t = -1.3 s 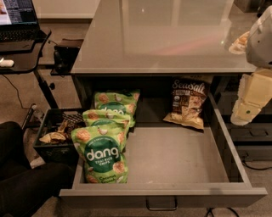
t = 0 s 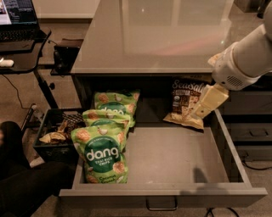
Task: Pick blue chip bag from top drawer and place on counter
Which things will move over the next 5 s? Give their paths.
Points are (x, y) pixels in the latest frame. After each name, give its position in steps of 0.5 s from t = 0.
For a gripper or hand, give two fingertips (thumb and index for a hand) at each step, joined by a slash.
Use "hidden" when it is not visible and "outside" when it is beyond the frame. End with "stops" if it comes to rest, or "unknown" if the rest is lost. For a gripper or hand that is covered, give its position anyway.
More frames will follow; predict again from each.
robot gripper: (193, 116)/(209, 61) (191, 114)/(208, 59) (184, 114)/(209, 65) (178, 111)/(209, 76) (175, 110)/(209, 81) (172, 112)/(205, 81) (170, 113)/(203, 81) (166, 114)/(200, 84) (164, 116)/(201, 90) (166, 114)/(204, 90) (167, 114)/(204, 91)
human hand: outside (4, 130)/(8, 133) (18, 128)/(14, 133) (21, 129)/(18, 136) (19, 126)/(18, 136) outside outside outside (5, 131)/(9, 135) (8, 129)/(12, 133) (11, 130)/(15, 134)

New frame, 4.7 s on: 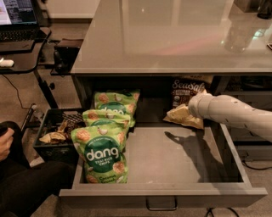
brown sea salt chip bag: (188, 102) (188, 102) (188, 102) (188, 100) (188, 98) (188, 97) (188, 97) (189, 100) (193, 104) (208, 112) (205, 115)
robot gripper: (167, 114)/(204, 90) (167, 114)/(203, 91) (166, 114)/(202, 92) (170, 111)/(196, 96) (172, 108)/(191, 99) (175, 107)/(186, 102) (176, 106)/(184, 103) (180, 108)/(188, 103) (185, 111)/(191, 105) (203, 119)/(208, 115) (201, 122)/(205, 118)
human hand: (9, 128)/(13, 132) (12, 131)/(16, 135) (14, 134)/(19, 137) (9, 128)/(14, 131) outside outside outside outside outside outside outside

